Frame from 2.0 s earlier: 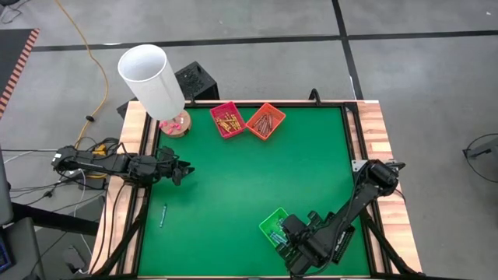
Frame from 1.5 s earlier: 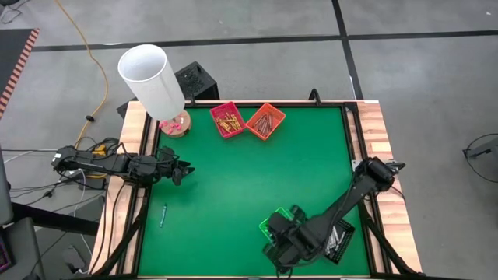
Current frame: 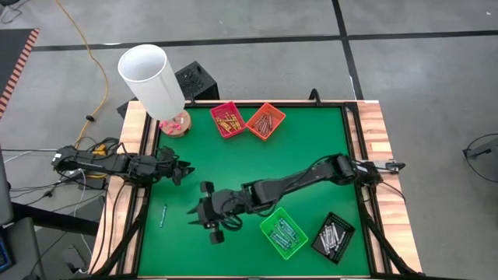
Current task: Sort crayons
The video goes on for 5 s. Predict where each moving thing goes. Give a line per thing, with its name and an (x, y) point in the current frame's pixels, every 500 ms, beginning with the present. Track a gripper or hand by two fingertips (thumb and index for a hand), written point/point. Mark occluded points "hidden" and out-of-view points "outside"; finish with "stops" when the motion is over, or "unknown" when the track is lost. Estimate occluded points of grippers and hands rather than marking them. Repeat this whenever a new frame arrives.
teal crayon: (163, 215) (163, 215) (163, 215) (163, 215) (163, 215) (163, 215) (163, 215) hidden (163, 215) (174, 218) (189, 218)
robot's left gripper: (191, 164)/(195, 168) (191, 164)/(195, 168) (189, 157)/(194, 162) (187, 153)/(192, 156) (195, 166)/(193, 173) (190, 173)/(185, 182) (188, 194)/(185, 204) (171, 201)/(174, 210) (160, 209)/(163, 213) (166, 218)/(166, 218) (189, 215)/(189, 215)
robot's right gripper: (189, 221)/(188, 213) (224, 215)/(224, 205) (267, 219)/(268, 210) (283, 219)/(284, 211) (287, 227)/(288, 218) (287, 227)/(289, 219) (286, 227)/(288, 218) (286, 226)/(288, 218) (286, 226)/(288, 218) (286, 226)/(287, 218) (279, 219)/(281, 211)

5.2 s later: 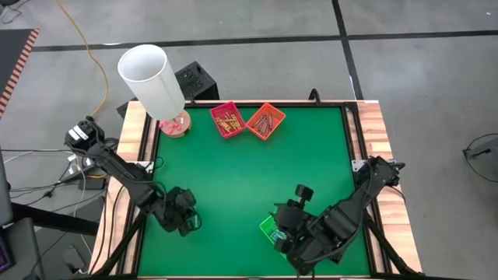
teal crayon: (195, 217) (209, 213) (220, 211) (228, 210) (232, 208) (231, 208) (231, 208) hidden hidden hidden hidden
robot's left gripper: (196, 214)/(196, 214) (196, 210)/(196, 210) (191, 212)/(191, 212) (198, 212)/(198, 212) (204, 214)/(204, 216) (201, 210)/(199, 221) (194, 204)/(190, 215) stops
robot's right gripper: (272, 213)/(275, 205) (243, 207)/(246, 201) (244, 224)/(248, 217) (257, 226)/(262, 219) (244, 216)/(249, 210) (239, 213)/(247, 203) (238, 204)/(245, 196) (232, 214)/(238, 206) (227, 216)/(233, 209) (231, 217)/(237, 211) (234, 214)/(234, 214)

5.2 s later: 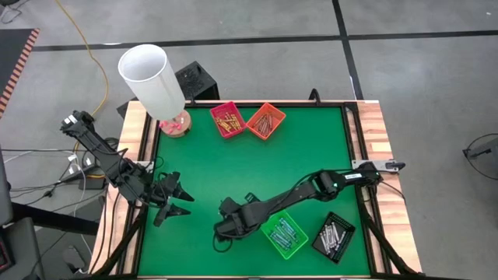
teal crayon: hidden (242, 217) (261, 224) (285, 228) stops
brown cardboard sheet: hidden hidden hidden hidden hidden (400, 14) (418, 45) (441, 83) (445, 120) (436, 156) (427, 192)
hand on the left: outside outside outside outside outside outside outside (425, 17)/(418, 28) (421, 38)/(413, 48) (413, 73)/(405, 81) (406, 108)/(396, 114)
robot's left gripper: (194, 201)/(190, 212) (194, 201)/(190, 212) (194, 200)/(191, 211) (194, 200)/(191, 211) (195, 195)/(193, 205) (194, 196)/(192, 207) (185, 207)/(176, 220) (157, 182)/(146, 195) (150, 180)/(139, 192) (148, 187)/(136, 198) (158, 199)/(145, 210)
robot's right gripper: (234, 213)/(235, 213) (259, 211)/(260, 211) (268, 228)/(269, 228) (285, 240)/(285, 240) (290, 243)/(292, 241) (278, 234)/(282, 230) (253, 232)/(254, 225) (276, 190)/(278, 183) (286, 209)/(283, 201) (309, 192)/(306, 185) (321, 182)/(318, 175)

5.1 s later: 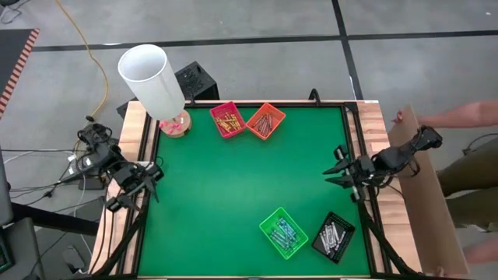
brown cardboard sheet: (426, 199) (413, 201) (408, 200) stops
hand on the left: (405, 115)/(395, 121) (398, 133)/(391, 136) (392, 131)/(387, 134) (394, 137)/(390, 129) (438, 138)/(435, 143) (440, 129)/(435, 131) (443, 105)/(438, 106) (432, 65)/(427, 68) (394, 41)/(389, 44) (363, 26)/(357, 27) outside
hand on the right: (445, 268)/(438, 273) (437, 266)/(432, 273) (429, 264)/(426, 272) (433, 265)/(433, 274) (476, 227)/(475, 233) (470, 215)/(468, 221) (455, 181)/(452, 187) (424, 118)/(423, 125) (384, 74)/(382, 81) (335, 55)/(334, 62) (310, 66)/(309, 73)
robot's left gripper: (158, 203)/(145, 213) (178, 201)/(169, 212) (182, 203)/(174, 214) stops

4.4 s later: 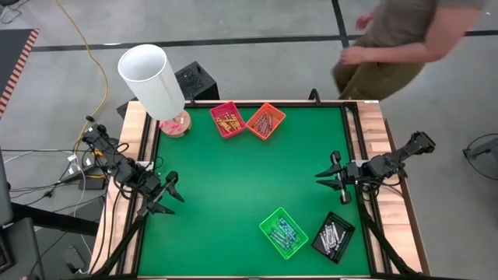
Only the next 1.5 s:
hand on the left: (363, 26)/(357, 27) outside (244, 68)/(239, 70) (240, 92)/(235, 96)
hand on the right: (342, 54)/(341, 62) (312, 61)/(312, 68) (303, 84)/(301, 90) (302, 98)/(298, 103)

